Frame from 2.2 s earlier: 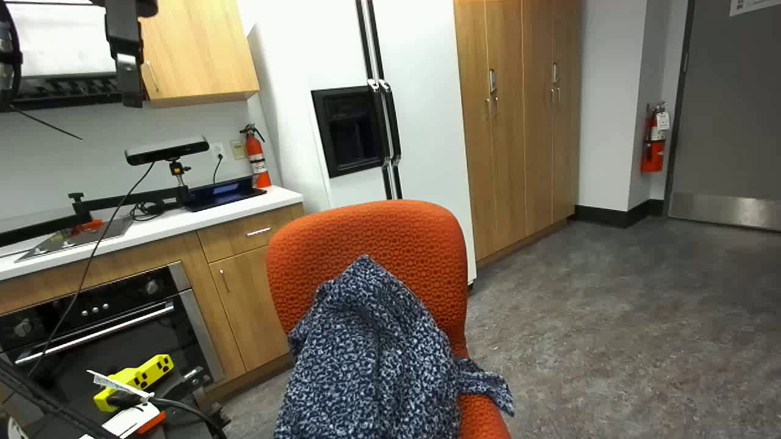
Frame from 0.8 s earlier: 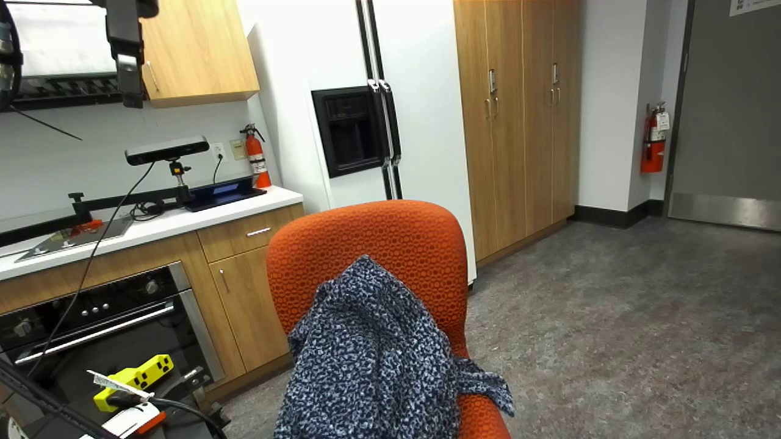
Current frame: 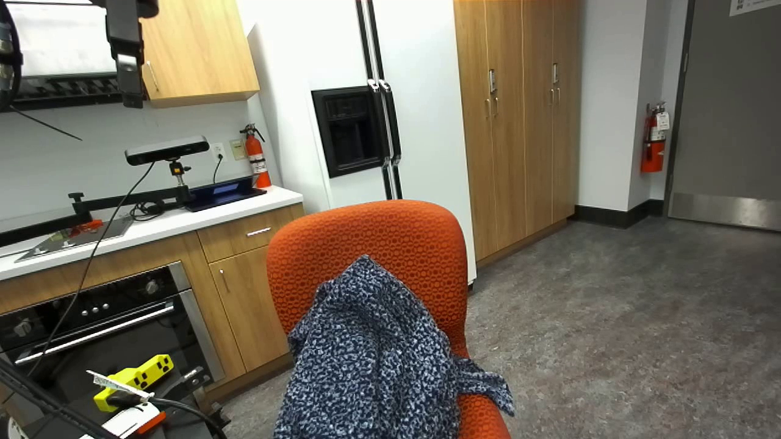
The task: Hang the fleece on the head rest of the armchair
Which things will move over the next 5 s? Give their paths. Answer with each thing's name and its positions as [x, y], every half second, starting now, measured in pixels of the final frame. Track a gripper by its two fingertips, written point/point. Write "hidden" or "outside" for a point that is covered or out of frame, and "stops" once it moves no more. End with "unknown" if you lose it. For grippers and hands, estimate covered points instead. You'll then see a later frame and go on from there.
gripper: [132, 93]/[136, 107] [161, 94]/[162, 110] [257, 123]/[247, 133] [298, 167]/[285, 169] [300, 167]/[287, 168] [323, 187]/[308, 184] [352, 232]/[335, 224] [354, 258]/[336, 248] [356, 259]/[338, 249] [365, 264]/[346, 253] [383, 286]/[364, 272]

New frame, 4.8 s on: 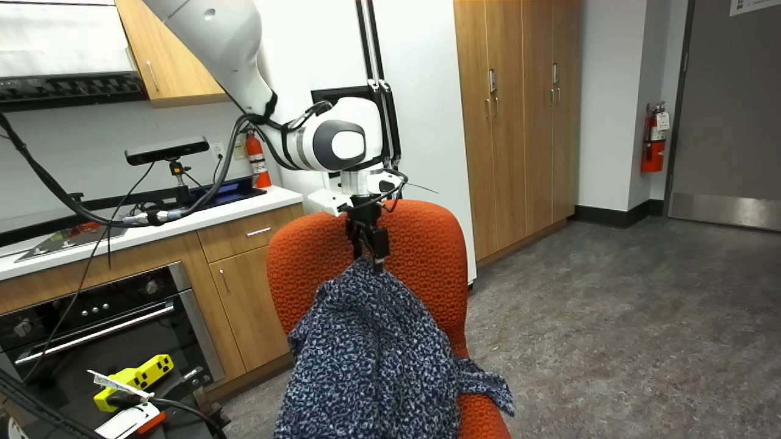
blue-grey speckled fleece: [375, 365] [375, 365] [375, 366] [374, 366] [360, 344] [347, 304] [331, 256] [319, 216] [331, 218] [346, 247] [359, 274]
gripper: [378, 272]/[359, 260] [382, 307]/[365, 291] [375, 309]/[368, 301] [360, 292]/[358, 291] [331, 239]/[330, 238] [311, 153]/[309, 153] [286, 71]/[285, 72] [271, 12]/[270, 13] [319, 18]/[317, 19] [360, 91]/[358, 92] [371, 145]/[366, 145]

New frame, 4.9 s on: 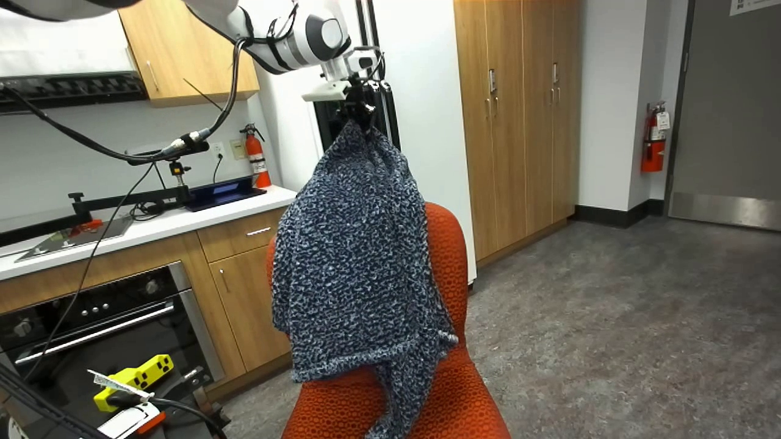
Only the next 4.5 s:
gripper: [369, 142]/[365, 142] [388, 149]/[371, 149] [380, 146]/[356, 146] [366, 163]/[340, 164] [352, 175]/[326, 177] [332, 192]/[305, 190] [306, 208]/[278, 203] stops

